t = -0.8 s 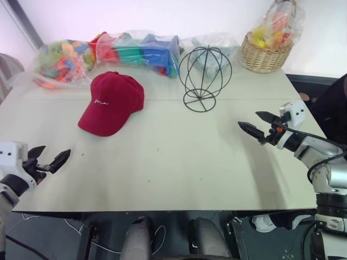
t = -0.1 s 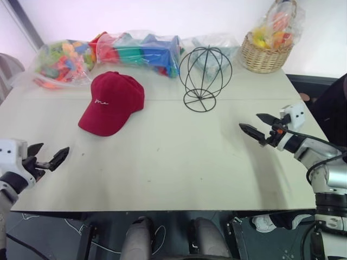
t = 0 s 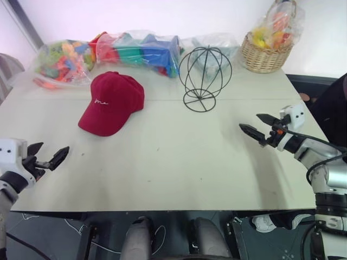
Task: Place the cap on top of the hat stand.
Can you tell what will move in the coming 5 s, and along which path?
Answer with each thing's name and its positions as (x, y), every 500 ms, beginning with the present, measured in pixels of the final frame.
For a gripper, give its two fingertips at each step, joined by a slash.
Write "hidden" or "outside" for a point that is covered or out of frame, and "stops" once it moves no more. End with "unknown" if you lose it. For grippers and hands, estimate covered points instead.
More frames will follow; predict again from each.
red baseball cap: (112, 103) (112, 103) (112, 103) (116, 102) (125, 100) (134, 92) (150, 70) (188, 37) (212, 44) (215, 70) (215, 80)
left gripper: (43, 142)/(69, 146) (36, 134)/(63, 146) (60, 123)/(76, 141) (82, 117)/(90, 137) (101, 112)/(105, 131) (118, 105)/(119, 118) (138, 90)/(137, 95) (173, 63)/(172, 70) (200, 71)/(198, 77) (208, 95)/(206, 101) (212, 106)/(209, 112)
right gripper: (256, 114)/(239, 124) (249, 112)/(235, 124) (231, 119)/(220, 137) (221, 122)/(211, 142) (221, 120)/(210, 140) (221, 119)/(209, 138) (225, 118)/(212, 137) (247, 111)/(232, 129) (258, 109)/(241, 125) (259, 110)/(242, 126) (260, 113)/(243, 128)

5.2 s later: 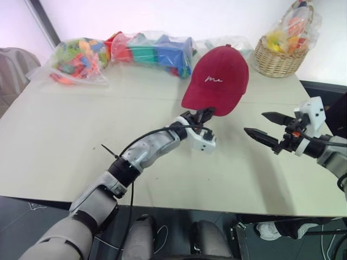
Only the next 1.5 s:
left gripper: (215, 107)/(212, 113) (222, 114)/(211, 129) (197, 113)/(193, 135) (169, 98)/(176, 125)

